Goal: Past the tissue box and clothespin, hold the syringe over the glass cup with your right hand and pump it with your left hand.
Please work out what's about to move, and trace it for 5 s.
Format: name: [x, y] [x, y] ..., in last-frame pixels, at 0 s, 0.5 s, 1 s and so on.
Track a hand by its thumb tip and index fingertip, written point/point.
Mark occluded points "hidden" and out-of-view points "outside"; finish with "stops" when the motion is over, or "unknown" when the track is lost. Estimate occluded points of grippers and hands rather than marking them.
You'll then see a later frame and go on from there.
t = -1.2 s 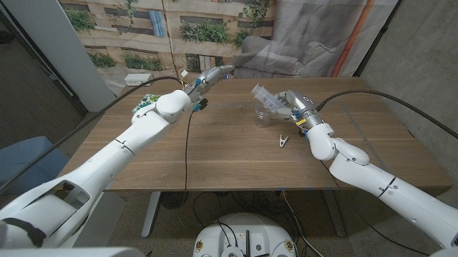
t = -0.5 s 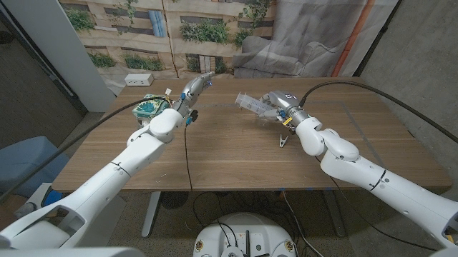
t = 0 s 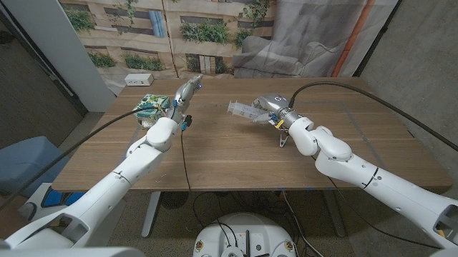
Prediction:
large clear plastic syringe: [249, 112] [245, 120] [241, 128] [238, 134] [237, 138] stops
left silver robot hand: [197, 84]/[202, 75] [191, 89]/[195, 81] [186, 95]/[189, 87] [182, 99]/[185, 91] [181, 101]/[183, 94] [182, 103]/[184, 95] [183, 104]/[185, 96] [185, 104]/[187, 96] [186, 103]/[189, 95] stops
right silver robot hand: [253, 121]/[253, 106] [249, 129]/[248, 114] [244, 136]/[243, 121] [242, 142]/[240, 127] [240, 146]/[237, 131] [239, 148]/[234, 132] [240, 151]/[232, 133] [244, 152]/[233, 131] [246, 147]/[233, 125] [242, 139]/[233, 116] [242, 125]/[239, 104]

